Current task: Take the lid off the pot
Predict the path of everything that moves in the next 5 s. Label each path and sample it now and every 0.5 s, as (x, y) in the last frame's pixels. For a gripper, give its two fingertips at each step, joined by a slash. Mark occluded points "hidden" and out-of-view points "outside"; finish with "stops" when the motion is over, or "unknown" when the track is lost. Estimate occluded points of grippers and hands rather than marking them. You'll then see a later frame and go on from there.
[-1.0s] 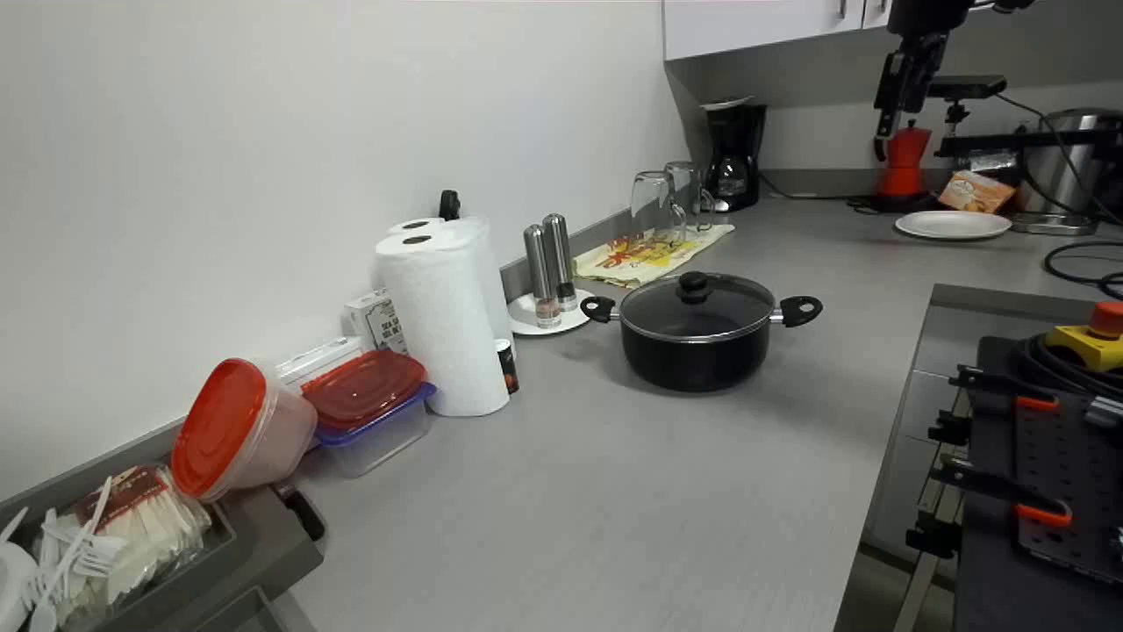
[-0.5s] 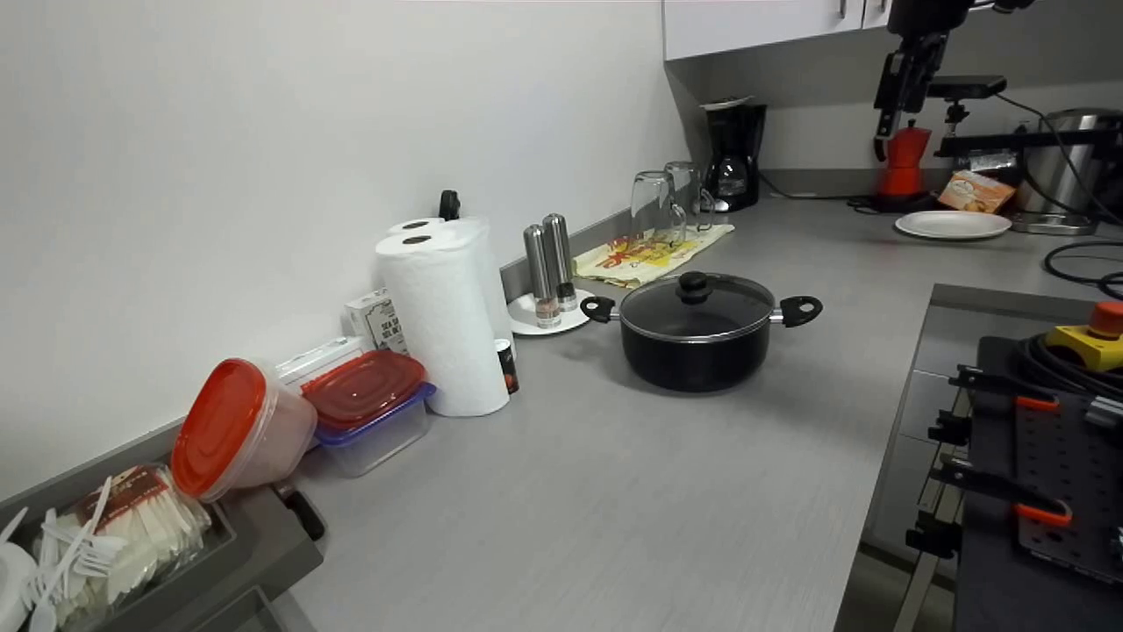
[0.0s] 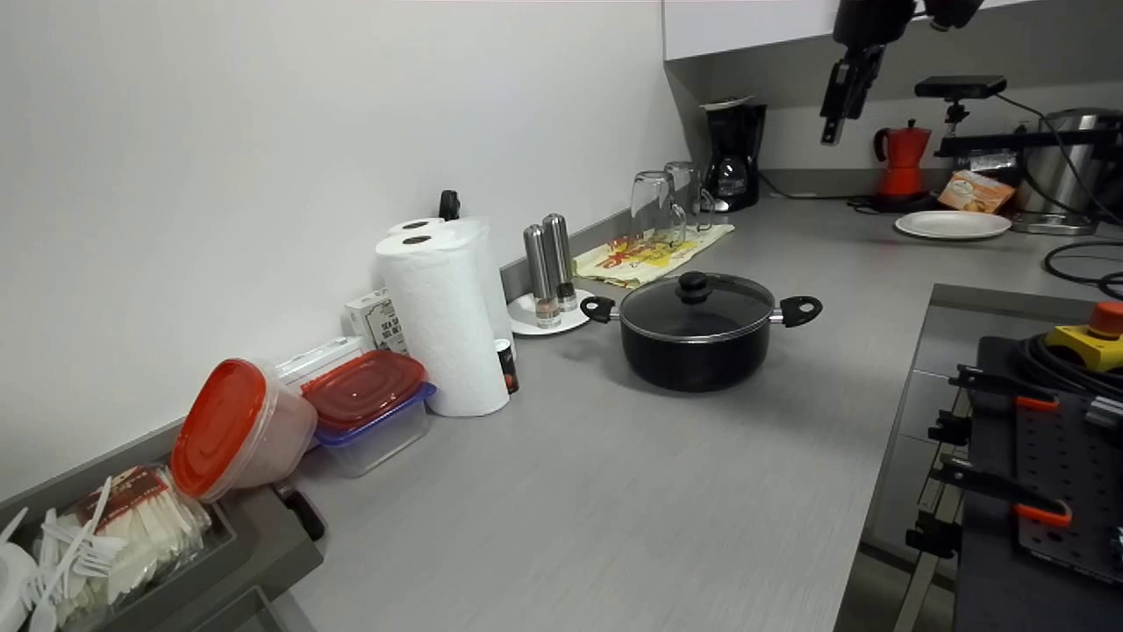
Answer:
gripper: (850, 117)/(829, 143) (737, 134)/(719, 159) (686, 182)/(667, 206) (679, 238)/(662, 260) (683, 250)/(666, 270) (697, 255)/(682, 274) (708, 260)/(694, 278) (706, 262)/(692, 280) (702, 270)/(689, 289) (699, 281)/(691, 292) (698, 282)/(691, 292)

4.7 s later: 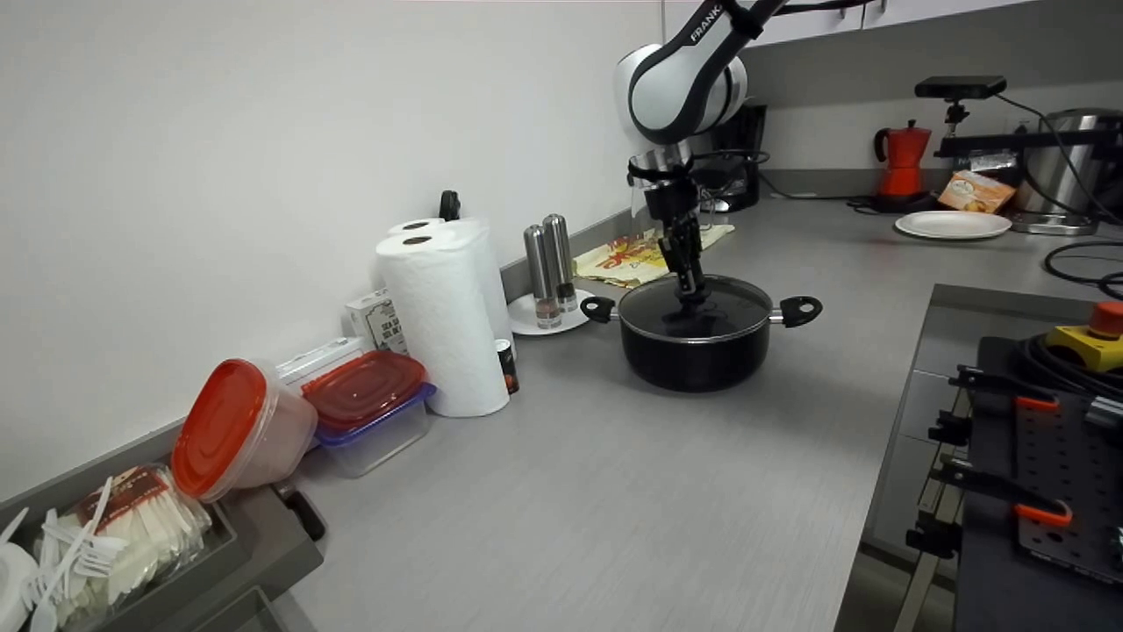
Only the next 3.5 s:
glass lid with black knob: (695, 305) (688, 302) (655, 327) (620, 353) (572, 410) (563, 467) (579, 486) (584, 488)
gripper: (699, 282)/(691, 292) (691, 279)/(685, 289) (654, 262)/(651, 273) (618, 293)/(620, 306) (567, 366)/(577, 386) (553, 428)/(568, 452) (571, 445)/(589, 466) (571, 445)/(590, 465)

